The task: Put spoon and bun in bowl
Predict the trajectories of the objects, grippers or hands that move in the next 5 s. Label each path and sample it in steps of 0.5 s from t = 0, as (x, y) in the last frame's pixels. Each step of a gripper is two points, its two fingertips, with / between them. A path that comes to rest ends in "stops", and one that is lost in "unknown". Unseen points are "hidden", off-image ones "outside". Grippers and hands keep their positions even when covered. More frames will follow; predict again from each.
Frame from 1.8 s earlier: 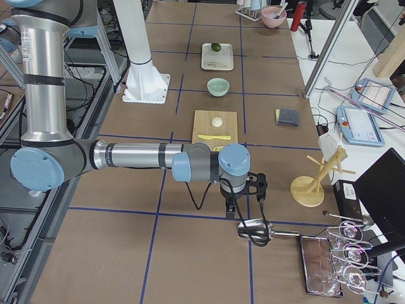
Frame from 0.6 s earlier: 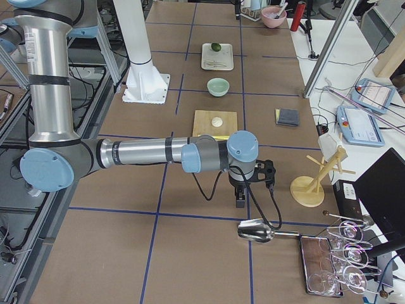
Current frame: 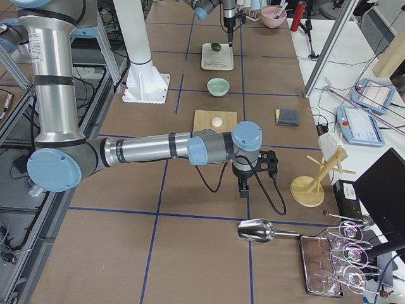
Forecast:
white spoon: (215, 63) (215, 63) (215, 63) (215, 63) (215, 63) (215, 63) (215, 63) (216, 57) (225, 49) (229, 52) (233, 57)
robot's left gripper: (231, 41)/(230, 47) (226, 56)/(225, 62) (224, 59)/(223, 65) (222, 60)/(222, 66) (220, 61)/(220, 67) (220, 63)/(219, 66) (219, 62)/(218, 63) (218, 56)/(218, 56) (227, 52)/(227, 52) (232, 55)/(232, 55) (235, 59)/(235, 59)
robot's right gripper: (242, 172)/(243, 193) (245, 161)/(246, 182) (247, 139)/(247, 158) (248, 125)/(247, 143) (250, 117)/(249, 135) (250, 116)/(250, 133) (250, 111)/(250, 128) (245, 106)/(244, 122) (233, 99)/(232, 112) (224, 108)/(223, 120) (220, 114)/(219, 126)

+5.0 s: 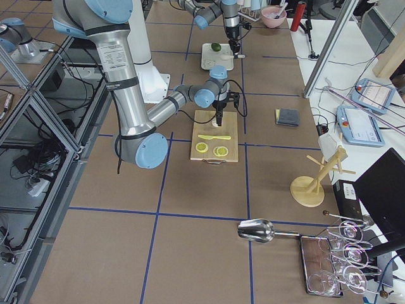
white spoon: (234, 57) (236, 63) (235, 69) hidden hidden hidden hidden hidden (225, 87) stops
round white bun: (217, 122) (217, 122) (218, 120) (221, 116) (224, 111) (227, 106) (225, 99) (220, 90) (215, 81) (216, 87) (216, 90)
robot's left gripper: (235, 59)/(235, 59) (237, 64)/(237, 65) (237, 70)/(238, 70) (230, 78)/(231, 78) (228, 79)/(229, 79) (228, 73)/(232, 76) (232, 54)/(235, 60) (242, 36)/(244, 44) (251, 21)/(251, 30) (255, 10)/(253, 19) outside/(254, 8)
robot's right gripper: (220, 115)/(219, 126) (219, 120)/(219, 123) (219, 119)/(219, 120) (225, 115)/(225, 116) (228, 112)/(228, 113) (230, 107)/(230, 109) (229, 94)/(229, 96) (219, 84)/(219, 85) (217, 79)/(217, 80) (220, 78)/(220, 80) (221, 70)/(220, 80)

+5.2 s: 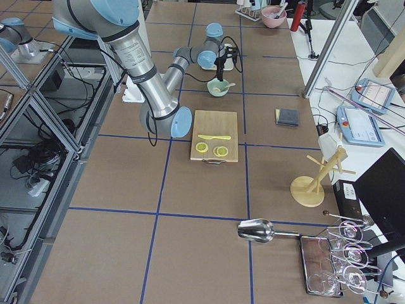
robot's left gripper: outside/(253, 5) outside outside outside outside outside stops
robot's right gripper: (222, 69)/(221, 81) (224, 74)/(224, 85) (230, 95)/(233, 108) (232, 135)/(238, 152) (225, 172)/(232, 192) (225, 187)/(230, 209) (223, 190)/(225, 213) (222, 192)/(223, 215) (223, 192)/(224, 216) stops

